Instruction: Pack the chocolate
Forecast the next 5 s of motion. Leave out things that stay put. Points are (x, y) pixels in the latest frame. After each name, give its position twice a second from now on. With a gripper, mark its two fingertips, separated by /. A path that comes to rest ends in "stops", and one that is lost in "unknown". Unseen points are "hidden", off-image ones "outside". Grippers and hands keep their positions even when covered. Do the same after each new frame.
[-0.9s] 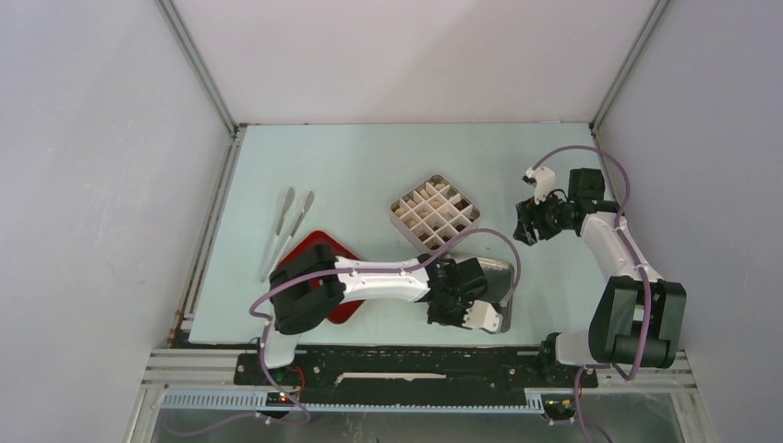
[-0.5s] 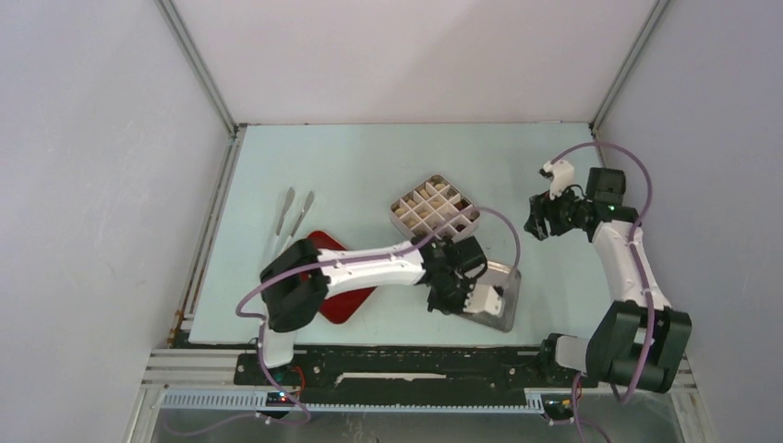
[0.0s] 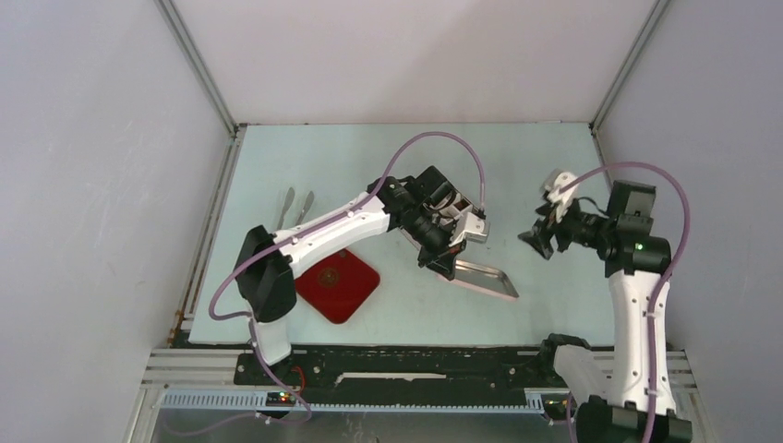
pink tin lid with rabbit picture: (477, 277) (480, 278) (481, 266) (481, 255) (479, 249) (445, 223) (440, 204) (436, 201) (439, 203) (436, 208) (429, 212)
robot's left gripper: (454, 280)/(454, 280) (454, 279)/(454, 279) (461, 266)/(461, 266) (460, 251)/(460, 252) (414, 199)/(421, 207) (369, 218)/(380, 223) (354, 212)/(379, 211) (371, 227)/(396, 220) (397, 228)/(421, 221) (400, 222)/(425, 218) (369, 219)/(397, 219)
robot's right gripper: (518, 234)/(534, 211) (488, 286)/(490, 258) (485, 290)/(489, 264) (484, 266)/(486, 259) (483, 251)/(483, 248) (453, 211)/(454, 210) (449, 181)/(450, 181) (458, 170)/(461, 172) (457, 175)/(466, 176) (453, 200)/(464, 201) (449, 211)/(461, 212)

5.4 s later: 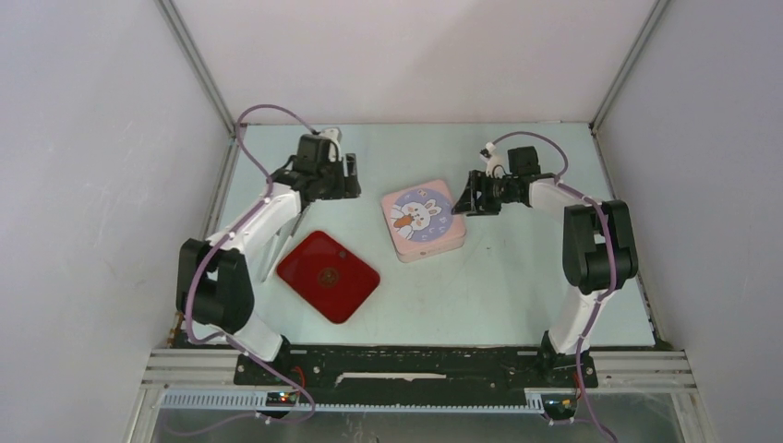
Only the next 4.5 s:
robot's left gripper: (336, 193)/(360, 191) (372, 227)/(387, 225) (391, 226)/(402, 225) (374, 216)/(389, 217) (400, 194)/(400, 194) (403, 204)/(403, 204) (404, 171)/(404, 171) (403, 197)/(403, 197) (332, 146)/(362, 155) (289, 163)/(326, 172)
robot's right gripper: (452, 212)/(465, 213) (451, 215)/(458, 215) (454, 211)/(459, 212) (454, 210)/(466, 213) (443, 189)/(443, 189) (436, 190)/(436, 190) (436, 165)/(436, 165) (436, 189)/(436, 189) (482, 157)/(509, 153) (512, 158)/(549, 152)

